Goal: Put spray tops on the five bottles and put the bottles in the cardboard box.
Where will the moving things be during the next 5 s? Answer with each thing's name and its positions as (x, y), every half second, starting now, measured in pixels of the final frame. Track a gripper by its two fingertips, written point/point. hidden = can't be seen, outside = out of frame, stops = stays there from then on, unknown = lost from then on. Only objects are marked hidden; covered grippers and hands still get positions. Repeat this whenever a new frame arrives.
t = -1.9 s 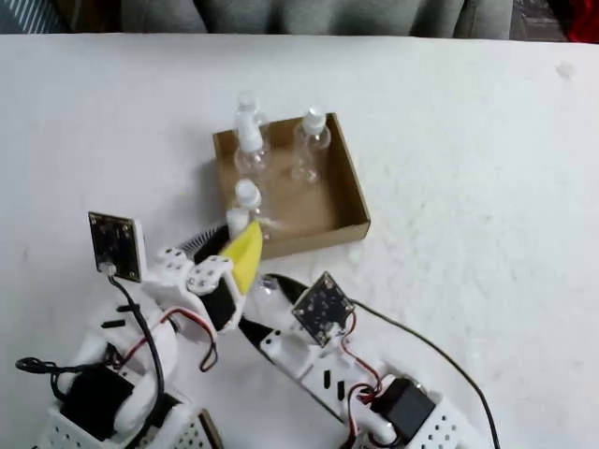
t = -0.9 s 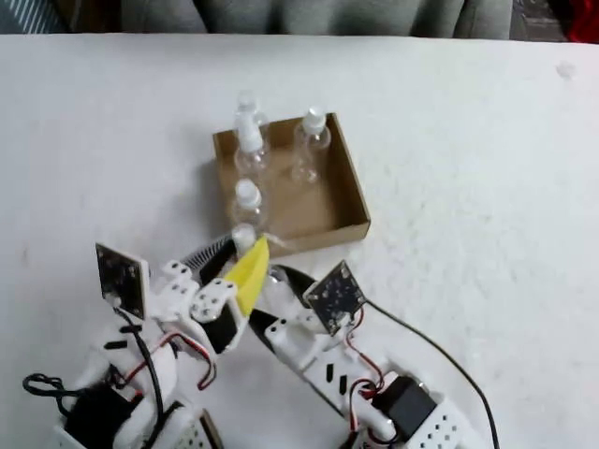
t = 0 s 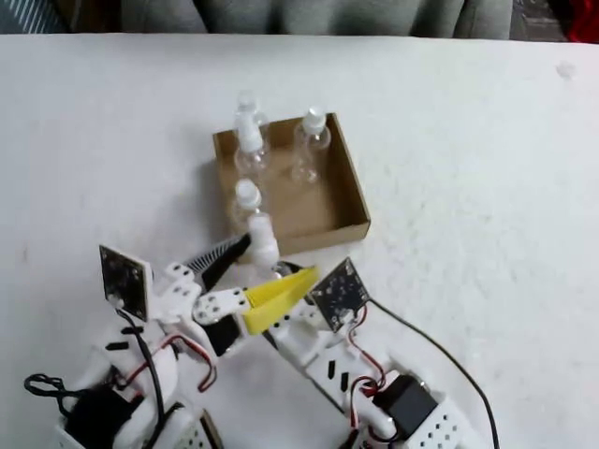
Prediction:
clear plastic bottle: (284, 293) (284, 293) (285, 294) (286, 292) (287, 290) (291, 290) (338, 244) (314, 219) (315, 236) (315, 253) (318, 241)
white spray top: (263, 240) (260, 243) (262, 243) (267, 242) (275, 239) (282, 241) (350, 186) (360, 174) (348, 179) (335, 183) (333, 166)
left gripper: (249, 236)/(317, 268) (194, 216)/(267, 229) (176, 196)/(251, 191) (199, 204)/(252, 194) (237, 217)/(257, 216) (244, 218)/(265, 218) (252, 237)/(273, 240) (292, 283)/(310, 297) (292, 279)/(307, 291) (291, 275)/(303, 285) (296, 270)/(304, 277)
right gripper: (244, 291)/(279, 262) (244, 290)/(279, 262) (247, 288)/(282, 262) (250, 287)/(286, 261) (254, 283)/(292, 258) (257, 282)/(295, 256) (311, 216)/(365, 210) (296, 193)/(363, 195) (290, 211)/(357, 207) (284, 229)/(351, 219) (285, 216)/(349, 205)

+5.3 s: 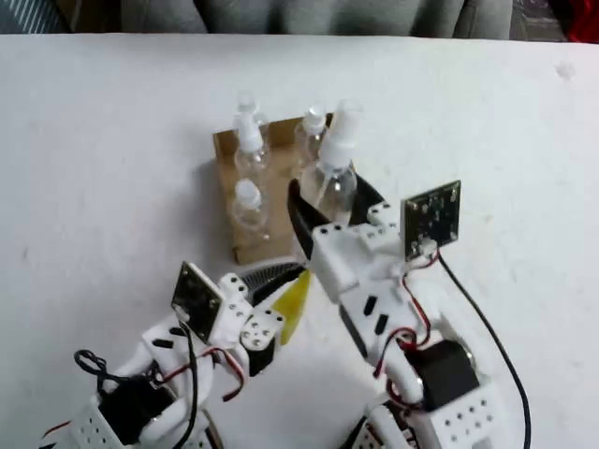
clear plastic bottle: (322, 209) (314, 213) (285, 199) (305, 228) (320, 250) (327, 267) (337, 249) (340, 223) (338, 206) (336, 189) (332, 188)
white spray top: (341, 136) (319, 138) (279, 131) (298, 164) (323, 192) (336, 213) (352, 201) (358, 177) (356, 160) (353, 144) (344, 146)
left gripper: (303, 266)/(309, 270) (303, 272)/(311, 279) (296, 268)/(305, 281) (299, 269)/(311, 285) (301, 274)/(315, 291) (296, 260)/(303, 271) (267, 258)/(273, 262) (224, 256)/(232, 258) (184, 250)/(191, 251) (143, 244)/(150, 244) (135, 243)/(142, 242)
right gripper: (294, 180)/(353, 172) (282, 190)/(341, 181) (253, 181)/(304, 166) (275, 218)/(328, 199) (287, 227)/(341, 210) (295, 243)/(353, 225) (309, 222)/(368, 209) (317, 194)/(372, 186) (316, 176)/(368, 171) (316, 159)/(364, 155) (310, 162)/(355, 159)

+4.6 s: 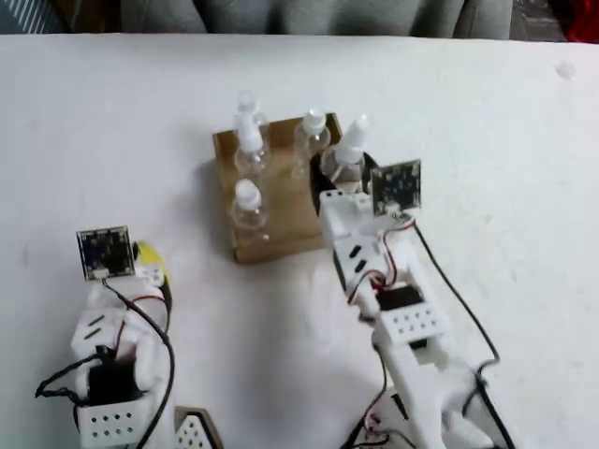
clear plastic bottle: (336, 185) (330, 189) (328, 189) (325, 190) (324, 188) (325, 186) (329, 185) stops
white spray top: (353, 140) (342, 148) (337, 149) (331, 150) (329, 148) (331, 146) (336, 144) stops
right gripper: (315, 155)/(363, 152) (309, 164)/(353, 161) (306, 166)/(349, 162) (304, 168)/(344, 163) (302, 165)/(342, 161) (302, 164)/(342, 156) (305, 167)/(348, 156) (306, 168)/(357, 157) (306, 168)/(366, 158) (306, 167)/(373, 157) (307, 165)/(377, 155)

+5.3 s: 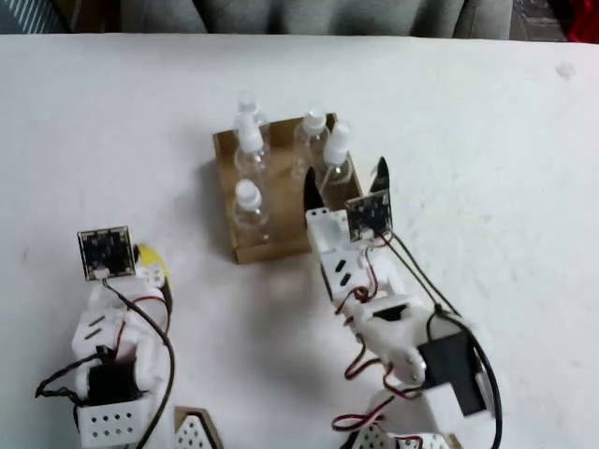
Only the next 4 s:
left gripper: (135, 244)/(142, 243) (135, 244)/(142, 243) (136, 246)/(143, 245) (137, 247)/(144, 246) (142, 262)/(150, 261) (178, 288)/(185, 290) (178, 291)/(185, 294) (178, 295)/(185, 297) (178, 297)/(184, 299)
right gripper: (311, 166)/(382, 156) (323, 171)/(401, 159) (348, 195)/(428, 189) (373, 220)/(455, 219) (373, 275)/(431, 268) (370, 302)/(412, 294) (370, 305)/(411, 296) stops

